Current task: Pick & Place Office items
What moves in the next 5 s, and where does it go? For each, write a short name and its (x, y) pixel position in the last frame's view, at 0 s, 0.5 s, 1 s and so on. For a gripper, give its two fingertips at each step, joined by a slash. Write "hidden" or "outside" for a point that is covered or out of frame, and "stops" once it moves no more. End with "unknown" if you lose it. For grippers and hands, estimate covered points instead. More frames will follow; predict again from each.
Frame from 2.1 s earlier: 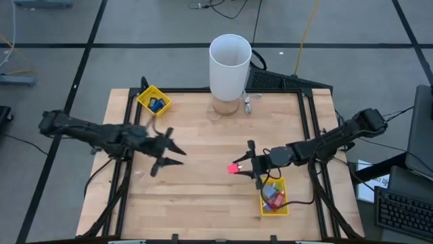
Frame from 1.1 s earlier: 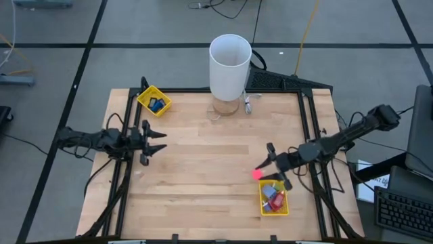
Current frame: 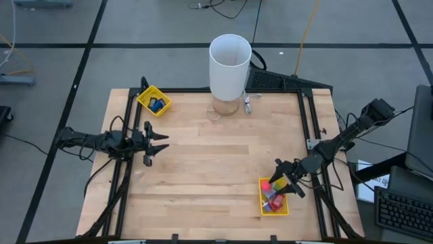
robot's right gripper: (275, 194)/(269, 184) (305, 202)/(289, 194) (315, 163)/(302, 150) (298, 126)/(296, 114) (304, 99)/(313, 94) (306, 96)/(316, 92) (282, 116)/(288, 108) (271, 138)/(274, 126) (270, 146)/(271, 134) (271, 151)/(270, 138) (270, 151)/(269, 140)

